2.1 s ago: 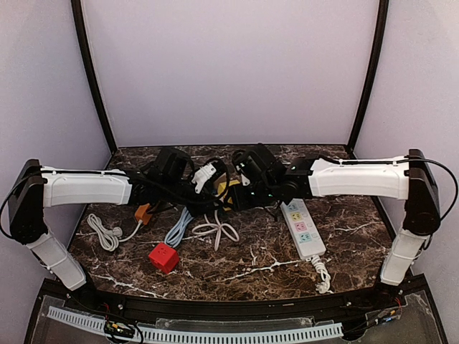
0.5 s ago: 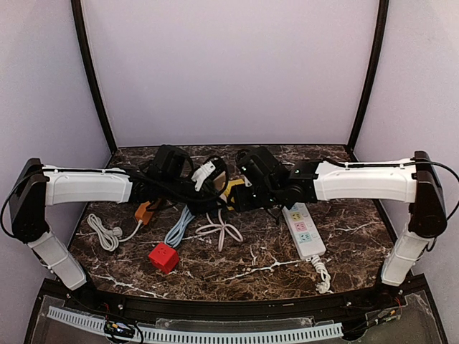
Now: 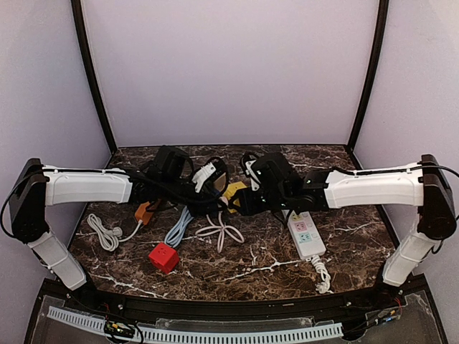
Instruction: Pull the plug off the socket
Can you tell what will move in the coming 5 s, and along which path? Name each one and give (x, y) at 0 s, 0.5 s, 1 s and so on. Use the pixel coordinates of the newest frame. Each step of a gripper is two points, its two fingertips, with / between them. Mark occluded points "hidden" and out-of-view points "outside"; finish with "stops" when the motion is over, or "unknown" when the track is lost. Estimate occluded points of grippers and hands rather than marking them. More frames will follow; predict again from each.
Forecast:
yellow cube socket: (236, 196) (238, 195) (240, 195) (258, 200) (261, 196) (273, 194) (292, 195) (318, 193) (318, 201) (318, 205) (318, 206)
pink cord with plug: (220, 227) (221, 227) (219, 226) (218, 224) (220, 227) (221, 228) (217, 228) (232, 226) stops
robot's left gripper: (221, 201)/(224, 206) (223, 201)/(226, 205) (219, 199)/(222, 204) (218, 196)/(221, 200) (222, 202)/(226, 206) (222, 201)/(230, 210) (216, 195)/(229, 210) (207, 183)/(223, 195) (185, 185)/(204, 191) (179, 189)/(199, 193) (167, 166)/(187, 170)
robot's right gripper: (234, 202)/(249, 198) (235, 201)/(250, 196) (243, 201)/(259, 198) (254, 204)/(270, 202) (258, 202)/(273, 199) (261, 197)/(273, 192) (287, 198)/(301, 197) (315, 193)/(329, 195) (314, 205)/(328, 206) (307, 199)/(333, 202) (299, 181)/(325, 182)

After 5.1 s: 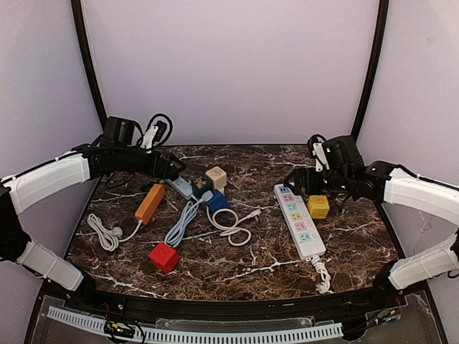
blue cube socket: (217, 202) (217, 202) (217, 202) (211, 200) (203, 189) stops
pink cord with plug: (232, 226) (232, 226) (232, 226) (232, 224) (217, 209) (210, 203) (212, 203) (222, 202) (243, 199) (249, 200) (250, 199)
light blue cord with plug: (184, 221) (184, 221) (184, 221) (184, 216) (178, 212) stops
beige cube socket: (216, 178) (216, 178) (216, 178) (215, 176) (213, 161) (213, 156) (212, 156) (214, 156) (218, 159) stops
dark green cube socket: (202, 186) (202, 186) (202, 186) (201, 184) (200, 169) (200, 163) (201, 163) (203, 165) (214, 170) stops
round pink socket base: (210, 190) hidden hidden hidden (207, 169) (207, 169) (208, 169) (209, 170) (217, 174) stops
robot's left gripper: (166, 163)/(185, 167) (164, 172)/(183, 175) (165, 175)/(184, 178) (166, 176)/(185, 179) (174, 182)/(191, 183) (173, 186)/(188, 187) (171, 186)/(186, 187) (171, 187)/(185, 188) (175, 193)/(187, 193) (181, 192)/(191, 193) (187, 195)/(189, 195)
robot's right gripper: (287, 181)/(314, 180) (223, 201)/(249, 191) (208, 211)/(231, 199) (211, 208)/(224, 201) (224, 202)/(227, 200) (219, 202)/(234, 196) (213, 193)/(226, 189) (227, 194)/(228, 194) (263, 191)/(264, 191) (260, 190)/(271, 189) (262, 184)/(276, 183)

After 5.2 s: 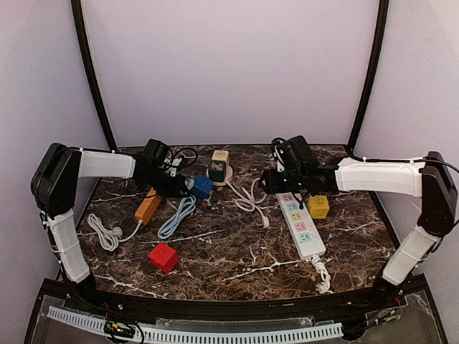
blue cube socket: (202, 186) (208, 175) (222, 185) (225, 191) (225, 194) (226, 196) (226, 192) (227, 190) (227, 194) (224, 193) (224, 189)
light blue cord with plug: (178, 212) (181, 206) (193, 218) (196, 223) (197, 223) (198, 225) (199, 221) (199, 219) (198, 222) (196, 219) (197, 215)
light blue power strip: (176, 179) (174, 179) (180, 189) (181, 191) (182, 192) (183, 193) stops
robot's left gripper: (189, 195)/(190, 195) (192, 184)/(192, 184) (206, 195)/(206, 195) (209, 200)/(209, 200) (210, 199)/(210, 199) (210, 200)/(210, 200) (210, 195)/(210, 195) (210, 194)/(210, 194) (210, 197)/(210, 197) (207, 194)/(207, 194) (208, 187)/(208, 188)
robot's right gripper: (262, 182)/(277, 181) (247, 190)/(267, 184) (221, 195)/(245, 176) (220, 204)/(238, 185) (222, 202)/(234, 189) (224, 205)/(235, 190) (224, 198)/(238, 187) (224, 200)/(239, 189) (224, 205)/(236, 191) (221, 201)/(236, 189) (221, 195)/(237, 188)

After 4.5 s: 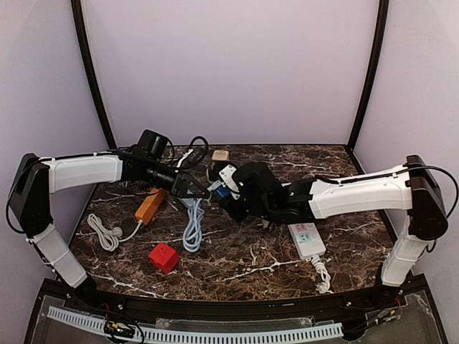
blue cube socket: (224, 193) (224, 189) (227, 189) (229, 206) (239, 200) (281, 185) (311, 180) (315, 185) (314, 188) (314, 188) hidden
light blue cord with plug: (196, 219) (197, 216) (197, 213) (194, 210) (190, 210) (196, 220) (211, 224) (215, 231) stops
robot's left gripper: (207, 194)/(207, 194) (208, 188)/(208, 188) (208, 188)/(208, 188) (203, 185)/(203, 185) (201, 186)/(201, 186) (206, 198)/(206, 198) (220, 201)/(220, 201) (221, 207)/(222, 207) (210, 210)/(225, 213) (187, 183)/(205, 186) (151, 162)/(171, 163)
robot's right gripper: (221, 201)/(236, 189) (221, 195)/(237, 188) (221, 196)/(236, 189) (227, 219)/(238, 207) (229, 208)/(243, 197) (280, 189)/(296, 186) (311, 180)/(325, 180) (310, 183)/(324, 183) (307, 186)/(325, 186) (308, 174)/(331, 174) (259, 173)/(276, 167)

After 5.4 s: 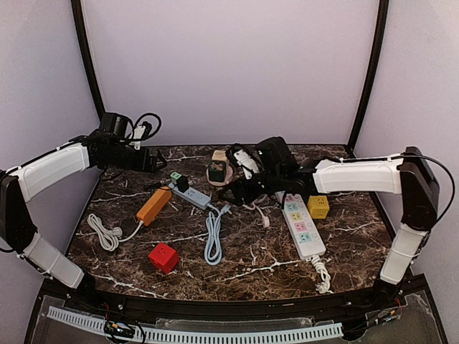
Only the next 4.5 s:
light blue cord with plug: (214, 234) (214, 234) (214, 234) (214, 234) (221, 241) (231, 250) (234, 254) (231, 253) (228, 252) (226, 252)
light blue power strip: (190, 195) (190, 195) (190, 195) (190, 195) (195, 196) (202, 200) (205, 200) (205, 197) (204, 194) (202, 192)
green and black plug adapter: (179, 181) (179, 181) (179, 181) (180, 181) (184, 181) (190, 182) (193, 181) (193, 178) (194, 176) (191, 174)
robot's left gripper: (146, 163)/(166, 164) (146, 162)/(166, 164) (146, 163)/(166, 165) (147, 165)/(167, 166) (149, 166)/(169, 167) (168, 167)/(182, 168) (182, 171)/(192, 176) (184, 174)/(195, 179) (185, 178)/(194, 180) (183, 178)/(191, 180)
robot's right gripper: (220, 196)/(234, 187) (197, 204)/(212, 192) (197, 208)/(210, 197) (200, 205)/(206, 200) (207, 210)/(213, 205) (216, 206)/(221, 201) (220, 213)/(225, 207) (222, 199)/(231, 195) (212, 206)/(221, 201) (206, 206)/(215, 201)

